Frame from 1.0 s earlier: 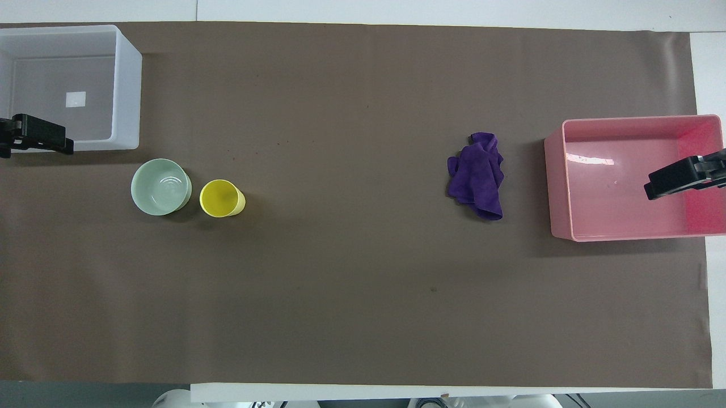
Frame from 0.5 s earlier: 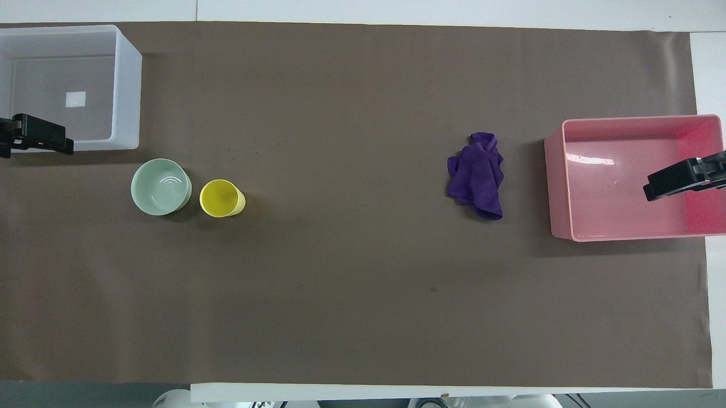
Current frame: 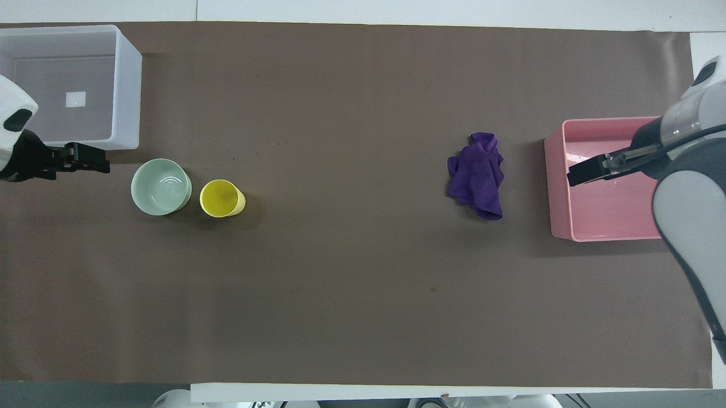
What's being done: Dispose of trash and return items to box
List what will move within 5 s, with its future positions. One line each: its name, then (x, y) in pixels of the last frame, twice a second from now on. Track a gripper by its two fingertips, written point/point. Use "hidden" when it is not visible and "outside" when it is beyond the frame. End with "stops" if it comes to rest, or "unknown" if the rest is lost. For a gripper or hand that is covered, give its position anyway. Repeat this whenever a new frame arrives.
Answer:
pale green bowl: (161, 187) (161, 187) (162, 185) (146, 168) (81, 99) (80, 85) stops
purple cloth: (476, 176) (476, 176) (477, 175) (481, 171) (534, 167) (626, 173) (629, 192) (604, 195) stops
robot's left gripper: (106, 164)/(55, 170) (152, 171)/(112, 179) (150, 183)/(139, 185) (121, 172)/(119, 172) (47, 102)/(46, 103) (57, 93)/(55, 94) (70, 90)/(47, 101) (80, 92)/(35, 106) (221, 173)/(180, 180) (225, 200)/(187, 207) (208, 185)/(201, 187)
robot's right gripper: (622, 168)/(571, 179) (536, 163)/(495, 177) (501, 165)/(470, 175) (486, 168)/(482, 169) (532, 159)/(527, 160) (637, 165)/(632, 166) (643, 186)/(638, 187) (637, 187)/(618, 189) (657, 178)/(613, 183) (679, 173)/(628, 180) (713, 174)/(654, 185)

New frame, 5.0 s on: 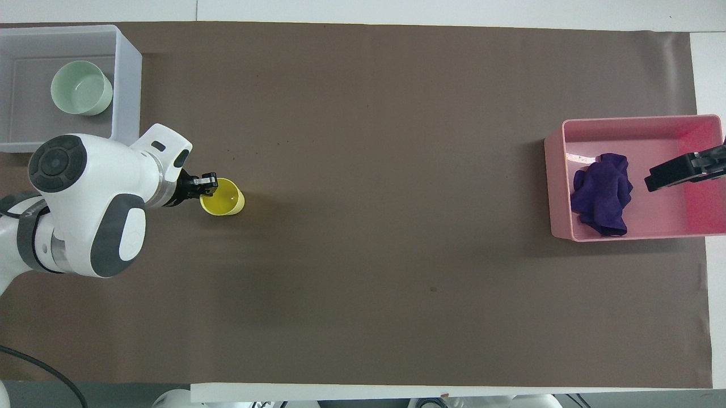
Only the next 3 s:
yellow cup: (222, 197) (141, 128) (46, 84) (42, 74) (61, 82) stops
robot's left gripper: (210, 188)/(201, 190) (103, 121)/(102, 122) outside (19, 74)/(18, 74) (49, 74)/(32, 81) (75, 98)/(26, 110) (62, 147)/outside
robot's right gripper: (711, 173)/(653, 184) outside/(667, 194) (719, 183)/(657, 193) (709, 188)/(650, 199) (708, 186)/(649, 200) (704, 186)/(645, 200) (698, 186)/(640, 200)

